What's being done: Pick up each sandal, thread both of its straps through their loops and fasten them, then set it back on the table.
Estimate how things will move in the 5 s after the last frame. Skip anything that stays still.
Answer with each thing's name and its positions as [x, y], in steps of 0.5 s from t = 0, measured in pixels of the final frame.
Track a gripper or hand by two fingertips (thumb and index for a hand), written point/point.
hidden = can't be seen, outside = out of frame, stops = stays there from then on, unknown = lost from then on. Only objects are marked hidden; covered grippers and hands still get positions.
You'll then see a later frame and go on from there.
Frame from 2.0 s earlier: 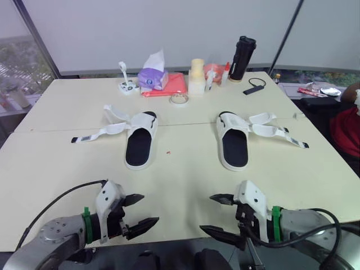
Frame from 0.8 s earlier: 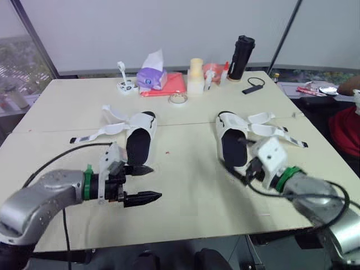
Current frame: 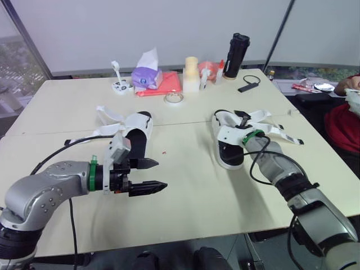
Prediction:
white sandal with black insole: [230, 138] [229, 137] [226, 153] [216, 191] [207, 188] stops
left gripper: [159, 164]/[168, 184] [158, 165]/[168, 186] [158, 165]/[168, 186] [160, 167]/[170, 187] [161, 168]/[171, 188] [161, 170]/[171, 190] [162, 175]/[168, 188] [167, 183]/[167, 186] [176, 189]/[175, 193] [182, 193]/[181, 197] [182, 193]/[181, 197]
right gripper: [234, 111]/[226, 129] [231, 115]/[228, 125] [215, 133]/[218, 141] [195, 181]/[200, 186] [187, 180]/[191, 185] [189, 173]/[194, 178] [204, 157]/[209, 168] [219, 141]/[222, 161] [216, 135]/[218, 152] [216, 127]/[215, 143] [223, 125]/[217, 146]
person's hand: [353, 88]/[358, 87] [352, 77]/[358, 78] outside outside [352, 75]/[357, 78] [354, 90]/[350, 96] [337, 96]/[325, 97] [312, 106]/[302, 100] [315, 107]/[306, 100] [320, 107]/[311, 101] [322, 107]/[313, 101]

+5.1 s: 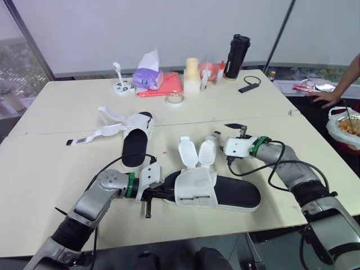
white sandal with black insole: [207, 187] [209, 186] [210, 187] [210, 189] [212, 191] [213, 192] [214, 192] [215, 192] [215, 192] [216, 192] [215, 197]
right gripper: [224, 125]/[218, 147] [211, 127]/[212, 130] [207, 121]/[208, 124] [201, 139]/[202, 143] [232, 128]/[219, 143] [242, 129]/[224, 155] [215, 154]/[208, 185] [189, 180]/[193, 216] [190, 199]/[192, 203] [201, 164]/[202, 168] [211, 189]/[212, 192]
person's hand: [322, 107]/[313, 101] [321, 108]/[312, 101] [324, 108]/[315, 101] [323, 108]/[314, 102] [324, 110]/[315, 103] [326, 106]/[316, 99] [329, 96]/[318, 89] [332, 87]/[320, 79] outside outside [354, 96]/[348, 92]

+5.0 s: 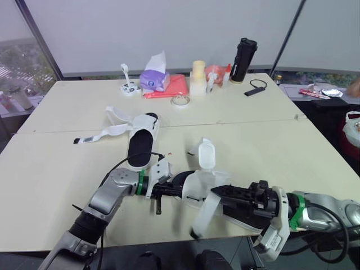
left gripper: [189, 192]/[188, 196] [191, 198]/[189, 203] [192, 205]/[190, 209] stops
right gripper: [211, 189]/[212, 192] [220, 202]/[217, 210] [230, 215]/[222, 229] [230, 222]/[223, 235] [217, 221]/[216, 225] [218, 180]/[218, 183] [217, 170]/[217, 172] [216, 170]/[216, 172] [218, 176]/[218, 178] [220, 177]/[220, 179] [222, 178]/[223, 180]
person's hand: [354, 96]/[348, 92] outside outside outside outside outside [355, 107]/[358, 111] [356, 102]/[359, 106] [350, 105]/[346, 109] [353, 94]/[352, 94] [356, 82]/[359, 78]

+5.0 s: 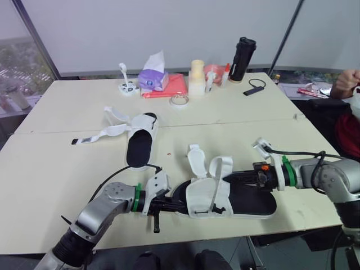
white sandal with black insole: [220, 196] [222, 198] [223, 199] [224, 204] [227, 211] [229, 214] [234, 225] [237, 234] [238, 238] [238, 238] [236, 222]
left gripper: [192, 206]/[191, 210] [192, 206]/[191, 209] [192, 205]/[191, 209] [192, 204]/[191, 208] [193, 202]/[192, 206] [194, 208]/[193, 212] [197, 217]/[195, 221] [199, 222]/[197, 226] [200, 223]/[198, 227] [199, 222]/[197, 226] [195, 216]/[193, 220]
right gripper: [222, 178]/[223, 180] [220, 180]/[221, 182] [220, 181]/[221, 183] [220, 184]/[220, 186] [220, 188]/[220, 189] [219, 190]/[219, 192] [228, 205]/[229, 207] [243, 215]/[241, 224] [258, 216]/[253, 237] [258, 214]/[251, 241] [237, 199]/[236, 211]
person's hand: [356, 82]/[359, 78] outside [357, 74]/[359, 71] [356, 85]/[359, 84] [355, 104]/[358, 107] [355, 105]/[358, 109] [354, 107]/[357, 112] [355, 109]/[358, 113] [357, 106]/[359, 110] [355, 102]/[358, 107] [347, 111]/[343, 116]

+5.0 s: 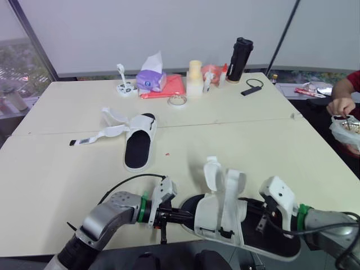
white sandal with black insole: [236, 222] [224, 182] [226, 186] stops
left gripper: [195, 216]/[193, 220] [188, 188]/[187, 192] [193, 182]/[193, 186] stops
right gripper: [237, 199]/[236, 211] [225, 165]/[226, 177] [234, 164]/[232, 178] [244, 152]/[235, 159] [228, 158]/[224, 161] [216, 165]/[215, 167] [218, 171]/[218, 173] [222, 176]/[220, 180] [236, 195]/[230, 206] [233, 207]/[226, 218] [227, 205]/[220, 212]
person's hand: [347, 111]/[343, 116] [339, 108]/[335, 113] [341, 108]/[337, 114] [328, 104]/[326, 111] [321, 108]/[320, 115] [310, 112]/[310, 118] [307, 110]/[307, 117] [324, 112]/[322, 119] [321, 111]/[318, 117] [321, 105]/[317, 112] [325, 98]/[321, 107]

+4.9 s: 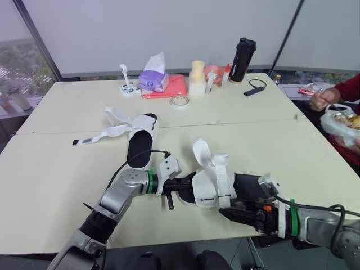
right gripper: [228, 202]/[219, 210] [223, 215]/[223, 217] [233, 258]/[232, 260] [225, 217]/[225, 220] [220, 180]/[221, 183] [228, 160]/[226, 163] [246, 154]/[235, 160] [237, 154]/[230, 158] [227, 154]/[224, 157] [219, 155]/[219, 157] [213, 157]/[213, 159]
person's hand: [325, 98]/[321, 107] outside [357, 66]/[359, 62] [357, 91]/[357, 93] [357, 112]/[356, 119] [358, 117]/[357, 123] [357, 114]/[354, 120] [357, 116]/[355, 122] stops

